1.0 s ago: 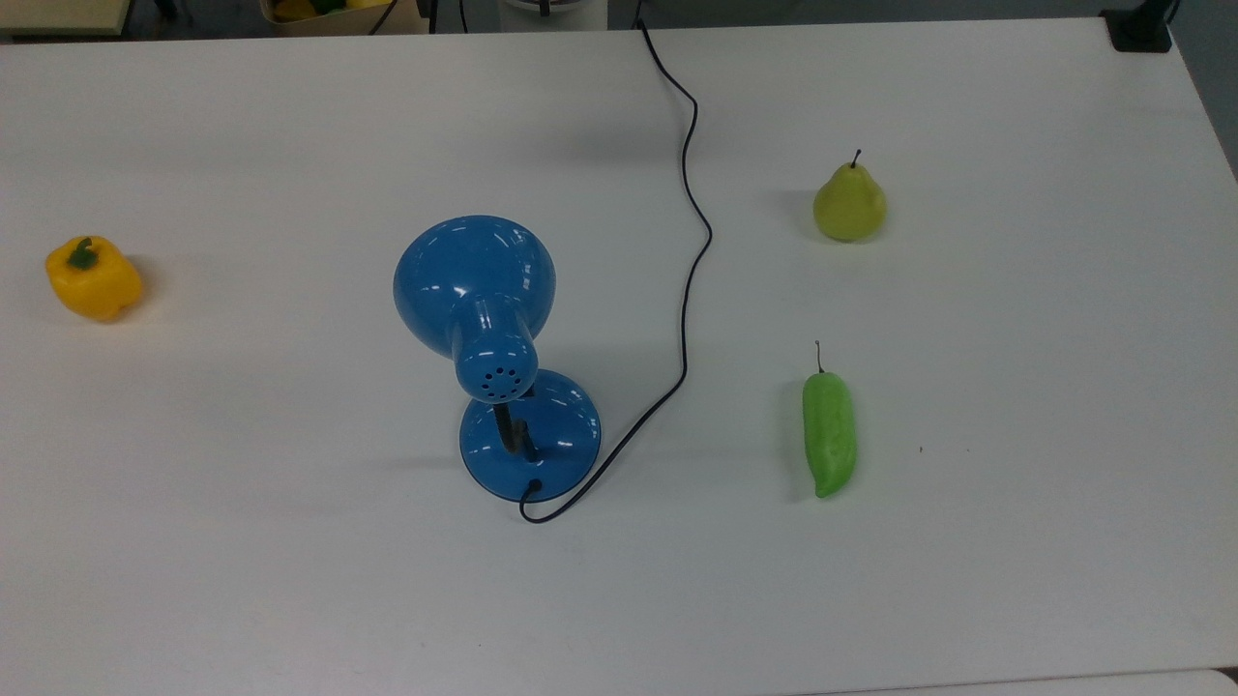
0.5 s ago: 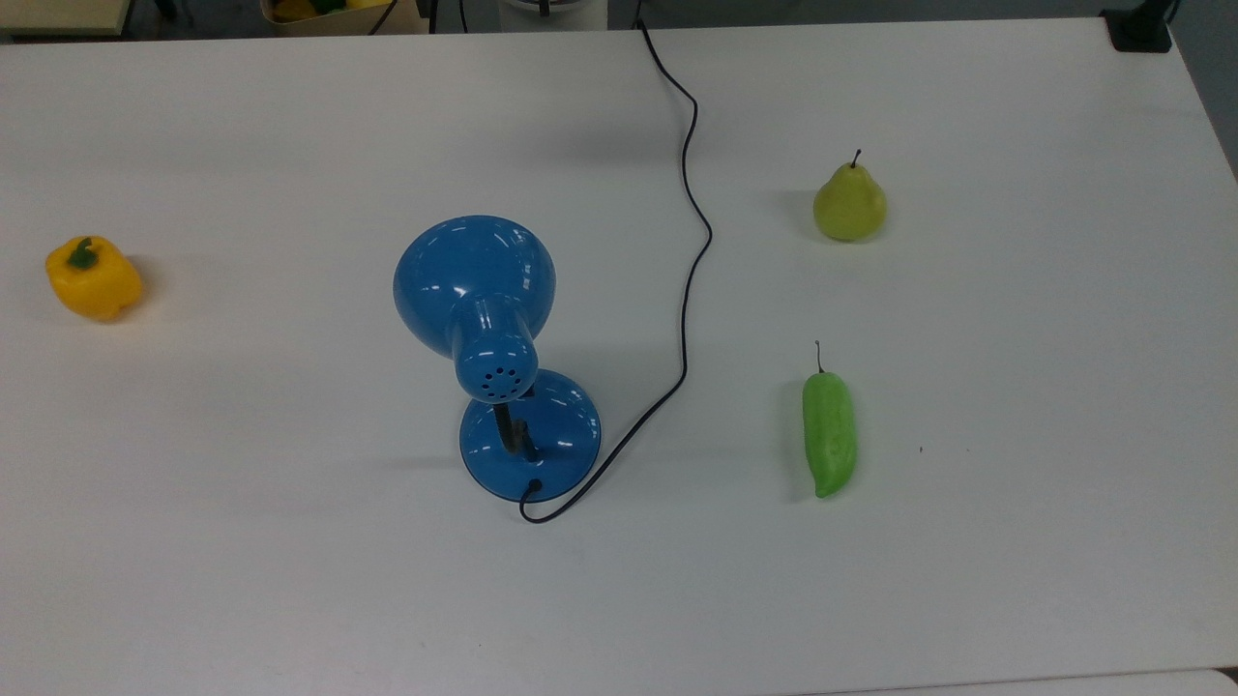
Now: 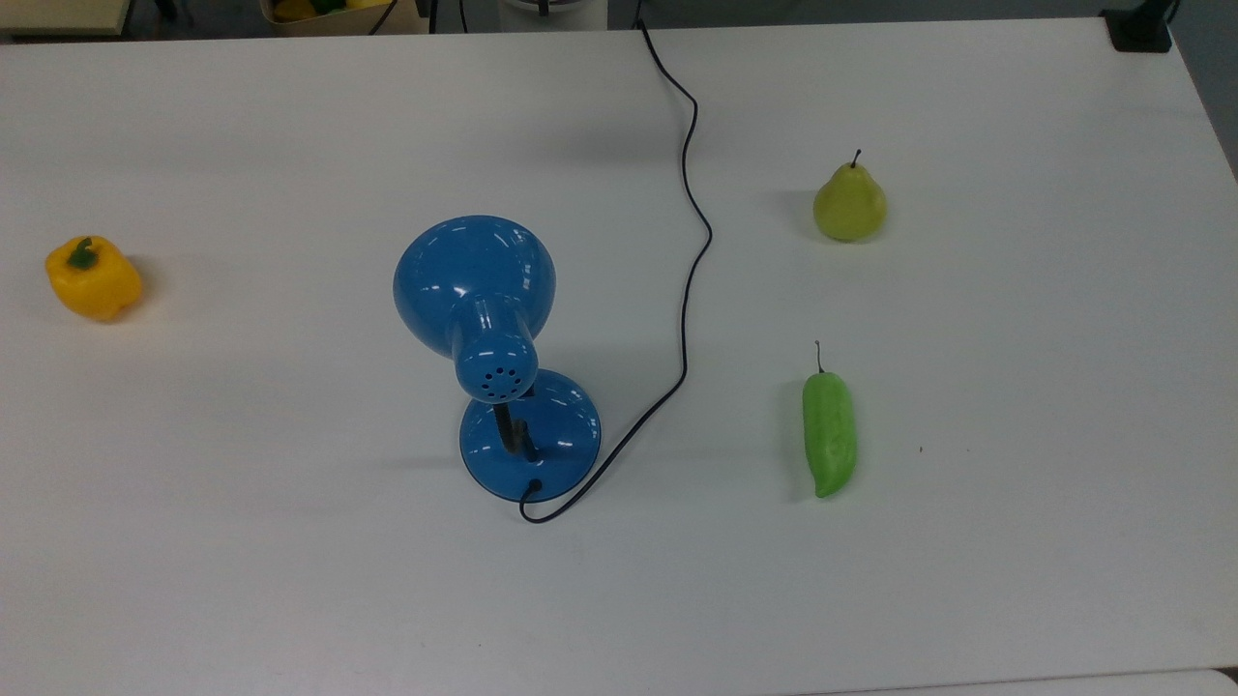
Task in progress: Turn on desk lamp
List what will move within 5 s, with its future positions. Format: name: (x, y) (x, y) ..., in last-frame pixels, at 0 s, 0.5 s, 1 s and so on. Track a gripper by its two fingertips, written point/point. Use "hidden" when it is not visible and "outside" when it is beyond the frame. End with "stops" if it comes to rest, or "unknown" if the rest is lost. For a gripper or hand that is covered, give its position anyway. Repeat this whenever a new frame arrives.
black robot gripper: (542, 15)/(547, 15) (521, 30)/(527, 30) (483, 42)/(492, 42) (474, 125)/(484, 125) (481, 224)/(490, 224) (491, 310)/(501, 310) (503, 363)/(513, 363) (513, 386)/(523, 386) (523, 396)/(532, 395) stops

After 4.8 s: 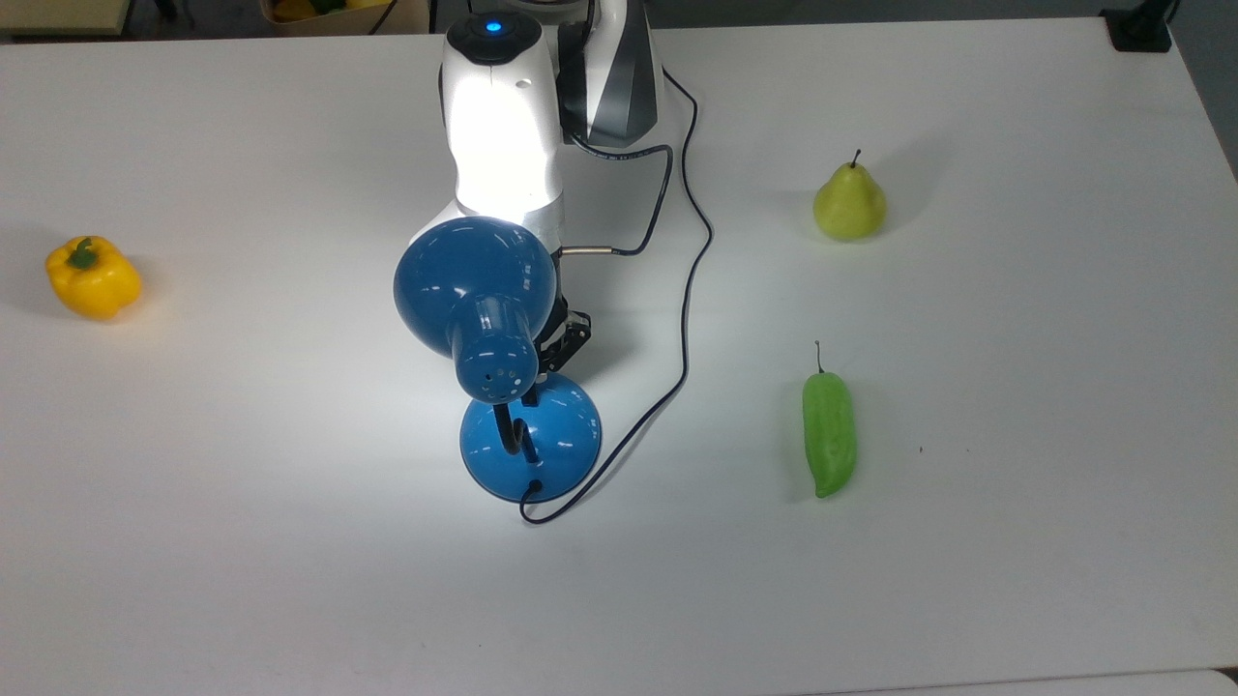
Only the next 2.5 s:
black robot gripper: (526, 404)/(536, 402) (522, 394)/(532, 392) (524, 270)/(534, 268) (552, 73)/(559, 73) outside outside

